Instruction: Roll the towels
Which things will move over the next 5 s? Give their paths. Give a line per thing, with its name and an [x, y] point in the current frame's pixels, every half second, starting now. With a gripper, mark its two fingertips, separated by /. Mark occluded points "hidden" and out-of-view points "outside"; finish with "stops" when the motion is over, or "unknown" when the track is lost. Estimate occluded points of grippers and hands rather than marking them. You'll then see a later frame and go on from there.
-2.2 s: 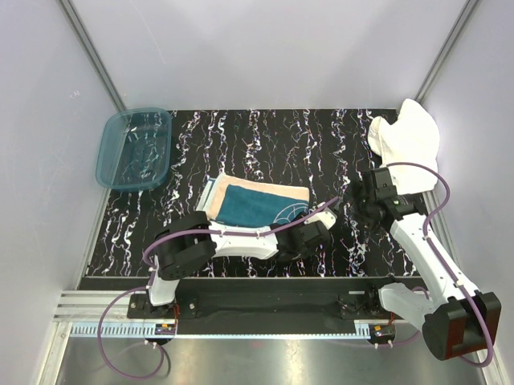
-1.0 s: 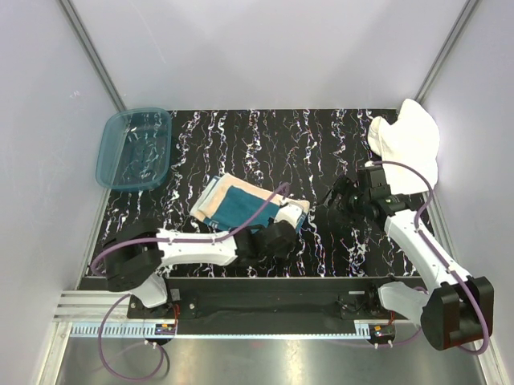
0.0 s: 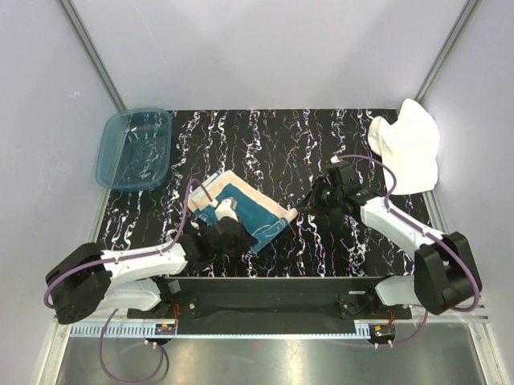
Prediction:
teal and beige towel: [240, 211] [231, 209] [229, 209] [226, 208] [224, 207] [224, 207] [224, 207] [224, 207] [223, 206] [225, 206] [232, 211]
robot's left gripper: [256, 240]/[256, 240] [240, 241]/[240, 241] [242, 239]/[242, 239] [236, 239]/[250, 232] [242, 228]/[262, 234] [262, 224]/[282, 236] [253, 224]/[273, 235] [243, 228]/[261, 235] [249, 236]/[250, 237] [254, 235]/[255, 235] [266, 240]/[267, 239]
robot's right gripper: [297, 207]/[299, 209] [277, 210]/[279, 211] [270, 216]/[272, 217] [265, 212]/[267, 213] [268, 213]/[270, 214] [270, 215]/[272, 216] [268, 214]/[271, 215] [263, 211]/[266, 212] [261, 209]/[271, 214] [267, 201]/[284, 206] [274, 227]/[288, 233]

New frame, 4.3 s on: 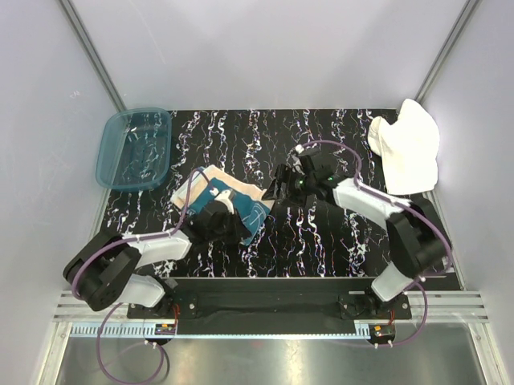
teal and beige towel: [223, 205] [230, 209] [236, 214] [241, 216] [246, 216] [251, 217] [254, 220] [256, 221] stops
robot's left gripper: [250, 234]/[251, 234] [265, 236]/[266, 235] [265, 241]/[266, 240] [266, 241]/[267, 240] [254, 236]/[269, 232] [263, 231]/[284, 244] [285, 242]/[303, 259] [283, 249]/[301, 264] [285, 254]/[292, 260] [280, 252]/[284, 254] [278, 245]/[282, 246]
robot's right gripper: [264, 199]/[281, 204] [277, 228]/[292, 234] [271, 224]/[281, 230] [270, 224]/[272, 226] [276, 226]/[277, 227] [290, 229]/[292, 230] [294, 234]/[296, 235] [295, 235]/[298, 236] [296, 236]/[298, 237] [288, 226]/[311, 232] [304, 199]/[330, 208]

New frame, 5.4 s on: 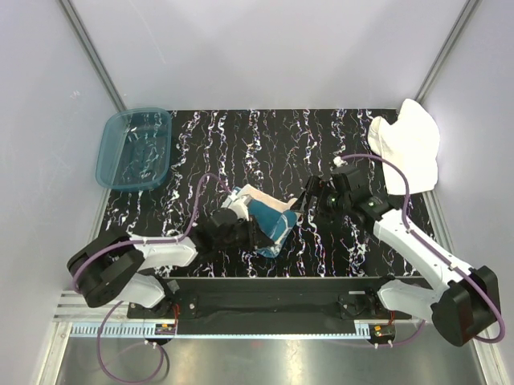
teal and beige towel: [258, 220] [258, 217] [257, 216] [256, 215] [258, 215] [263, 220] [266, 227] stops
robot's left gripper: [271, 242]/[274, 242] [266, 239]/[269, 237] [262, 241]/[265, 236] [261, 241]/[264, 234] [254, 240]/[262, 230] [235, 234]/[250, 227] [239, 224]/[258, 226] [265, 233]/[283, 246] [283, 245]/[300, 261] [283, 250]/[292, 258] [283, 250]/[288, 253]
robot's right gripper: [292, 209]/[313, 217] [281, 217]/[298, 226] [274, 219]/[288, 228] [271, 220]/[276, 225] [273, 220]/[278, 222] [281, 226]/[287, 229] [286, 231]/[292, 233] [290, 233]/[296, 234] [290, 234]/[296, 235] [290, 235]/[296, 236] [282, 231]/[308, 235]

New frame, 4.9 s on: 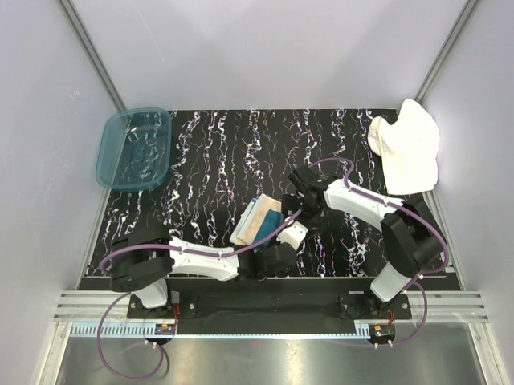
robot's left gripper: [284, 250]/[288, 253] [272, 250]/[276, 253] [264, 246]/[267, 246] [262, 246]/[264, 245] [262, 247]/[264, 245] [257, 249]/[262, 243] [236, 236]/[251, 233] [249, 238]/[269, 246] [260, 243]/[281, 256] [264, 248]/[274, 254] [266, 248]/[274, 252]
robot's right gripper: [282, 233]/[306, 237] [301, 197]/[327, 205] [290, 223]/[310, 232] [274, 223]/[290, 232] [266, 229]/[276, 235] [266, 230]/[272, 233] [272, 232]/[279, 234] [272, 233]/[278, 234] [271, 234]/[277, 236] [271, 235]/[278, 236] [275, 225]/[299, 229]

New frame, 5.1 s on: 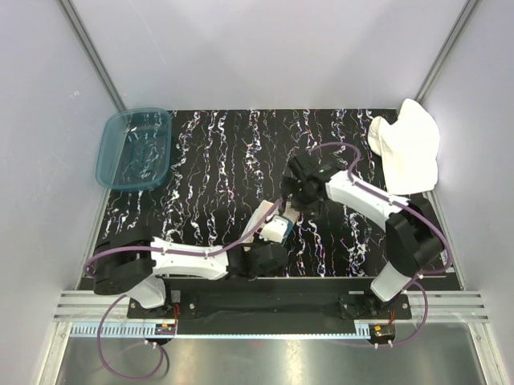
robot's left gripper: [266, 248]/[273, 252] [265, 245]/[272, 247] [262, 244]/[274, 245] [266, 244]/[273, 244] [263, 245]/[270, 244] [251, 237]/[265, 237] [244, 229]/[266, 237] [244, 222]/[267, 232] [255, 230]/[276, 240] [261, 228]/[281, 238] [259, 229]/[277, 237]
robot's right gripper: [282, 214]/[306, 218] [289, 201]/[313, 208] [278, 221]/[294, 227] [272, 224]/[286, 230] [264, 232]/[276, 236] [264, 230]/[271, 232] [262, 228]/[270, 231] [260, 230]/[270, 233] [258, 231]/[271, 235] [262, 230]/[286, 235] [260, 230]/[274, 233]

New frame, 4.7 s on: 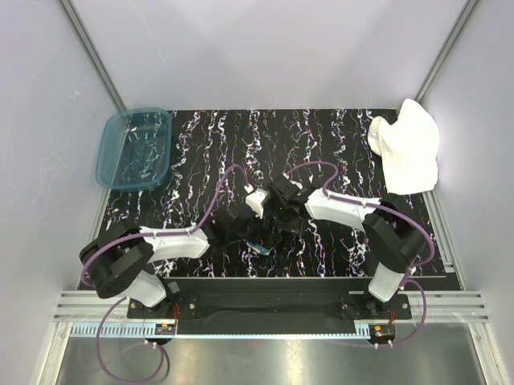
teal and beige towel: [263, 222] [264, 224] [272, 216] [277, 210] [274, 208] [269, 206] [268, 198] [267, 194] [266, 193] [265, 193] [253, 180]
robot's left gripper: [261, 228]/[281, 237] [259, 229]/[276, 237] [255, 221]/[270, 227] [253, 200]/[264, 202] [264, 200]/[265, 201] [266, 205]/[264, 201] [264, 201]/[259, 199] [264, 201]/[264, 205] [264, 198]/[269, 200] [262, 197]/[268, 198] [251, 183]/[256, 182]
robot's right gripper: [263, 230]/[287, 235] [260, 230]/[270, 233] [264, 222]/[273, 222] [269, 219]/[278, 217] [264, 218]/[270, 215] [261, 216]/[268, 213] [263, 207]/[268, 205] [261, 206]/[265, 204] [261, 204]/[267, 203] [263, 206]/[271, 204] [261, 214]/[275, 209]

